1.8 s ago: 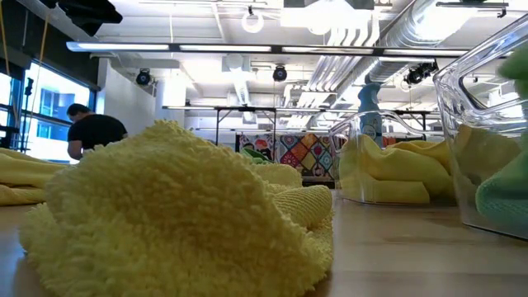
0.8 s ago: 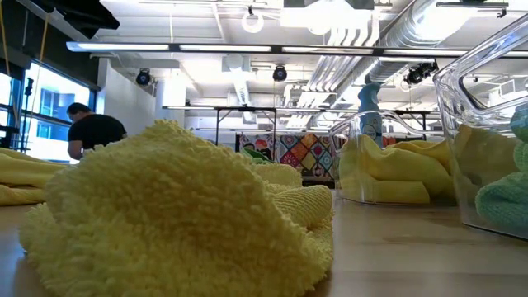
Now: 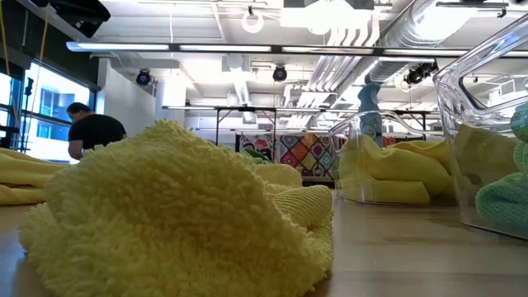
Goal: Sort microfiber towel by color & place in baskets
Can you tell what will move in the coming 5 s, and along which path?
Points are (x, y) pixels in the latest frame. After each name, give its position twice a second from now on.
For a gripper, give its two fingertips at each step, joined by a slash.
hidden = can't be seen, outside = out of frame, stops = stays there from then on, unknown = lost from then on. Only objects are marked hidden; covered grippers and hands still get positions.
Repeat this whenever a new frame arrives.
smooth yellow towel: hidden hidden hidden hidden hidden hidden hidden (177, 117) (261, 47) (370, 52) (403, 82)
robot's left gripper: (107, 16)/(99, 8) (106, 17)/(98, 10) (145, 65)/(145, 60) (188, 71)/(191, 67) (172, 93)/(181, 89) (142, 158)/(154, 159) (143, 164)/(144, 164) (177, 87)/(177, 87) outside outside (415, 72)/(415, 72)
robot's right gripper: outside (321, 9)/(354, 42) (344, 57)/(354, 72) (387, 58)/(390, 69) (405, 67)/(411, 80) (396, 65)/(408, 79) (395, 67)/(407, 79) (431, 66)/(435, 78) (448, 49)/(447, 63) (450, 49)/(449, 63) (453, 47)/(451, 62)

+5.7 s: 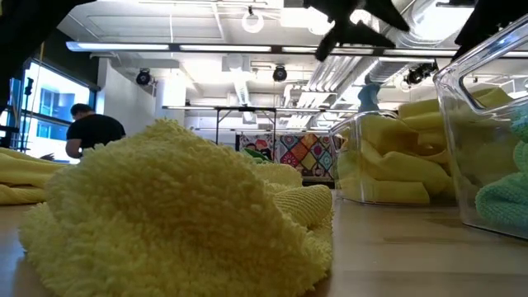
fluffy yellow towel: (177, 219) (177, 219) (177, 219) (177, 219) (177, 219) (177, 219) (177, 219) (149, 221) (133, 205) (242, 105) (341, 40)
robot's left gripper: (394, 44)/(405, 31) (353, 7)/outside (275, 6)/outside outside (161, 1)/outside (142, 4)/outside (130, 1)/outside outside (117, 5)/outside (125, 9)/outside (134, 14)/(132, 5)
robot's right gripper: (456, 48)/(453, 66) (478, 119)/(478, 120) (458, 141)/(460, 140) (454, 103)/(461, 104) (359, 15)/(360, 16) outside (317, 26)/(300, 54) (269, 133)/(234, 136) (206, 292)/(176, 259) (290, 112)/(288, 112) (353, 30)/(353, 30)

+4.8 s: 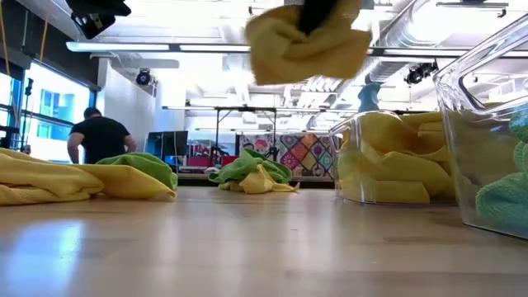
smooth yellow towel: (417, 134) (416, 134) (415, 139) (411, 167) (411, 161) stops
fluffy yellow towel: (307, 45) (379, 46) (396, 101) (406, 154) (406, 137) stops
robot's left gripper: (129, 11)/(125, 2) (143, 15)/(142, 7) (147, 22)/(146, 16) (157, 21)/(156, 14) (153, 21)/(152, 13) (140, 27)/(137, 20) (140, 28)/(136, 21) (146, 26)/(143, 19) (152, 25)/(151, 18) (173, 40)/(174, 37) (203, 59)/(204, 58)
robot's right gripper: (309, 35)/(308, 36) (393, 49)/(393, 49) (393, 101)/(393, 101) (396, 171)/(395, 171) (398, 135)/(392, 139) (423, 109)/(438, 108) (440, 191)/(462, 191) (425, 130)/(443, 129) (448, 93)/(464, 96) (454, 77)/(459, 86) (431, 63)/(440, 72)

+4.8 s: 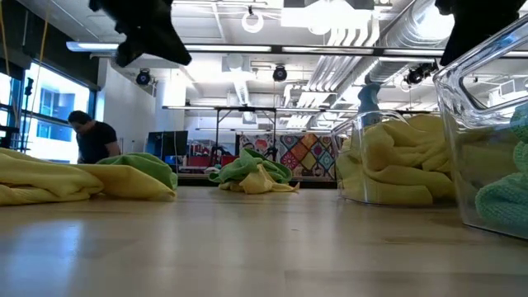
darker green towel: (137, 172) (137, 172) (138, 175) (130, 173) (217, 80) (307, 50) (338, 33) (369, 16) hidden (523, 101) (516, 107)
robot's left gripper: (190, 62)/(191, 61) (185, 95)/(189, 93) (149, 159)/(145, 161) (132, 176)/(132, 176) (231, 34)/(231, 34) outside outside outside outside outside outside
robot's right gripper: (442, 65)/(448, 75) (426, 62)/(439, 73) (414, 68)/(431, 78) (423, 73)/(438, 82) (408, 17)/(408, 37) outside outside outside outside outside outside

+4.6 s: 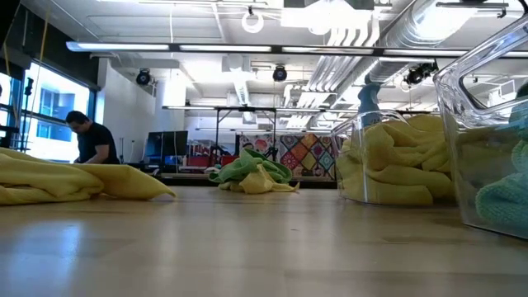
light green towel: (520, 142) (519, 145) (518, 147) (518, 147) (518, 147) (518, 147) (518, 153) (520, 160) (523, 163) stops
darker green towel: (523, 101) (514, 108) (511, 111) (512, 112) (513, 113) (512, 112) (516, 114) (521, 116) stops

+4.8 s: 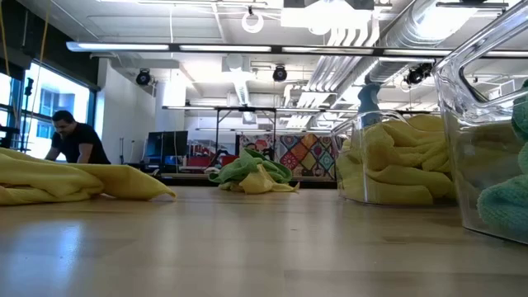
darker green towel: (522, 114) (522, 118) (522, 122) stops
large yellow towel: (70, 179) (70, 179) (70, 179) (70, 179) (70, 179) (70, 179) (69, 179) (68, 178) (126, 161) (223, 135) (320, 108)
robot's right gripper: outside outside outside outside outside/(301, 3) outside/(173, 13) (124, 109)/(141, 115) (116, 189)/(132, 190) (188, 194)/(190, 194) (259, 80)/(259, 80) outside

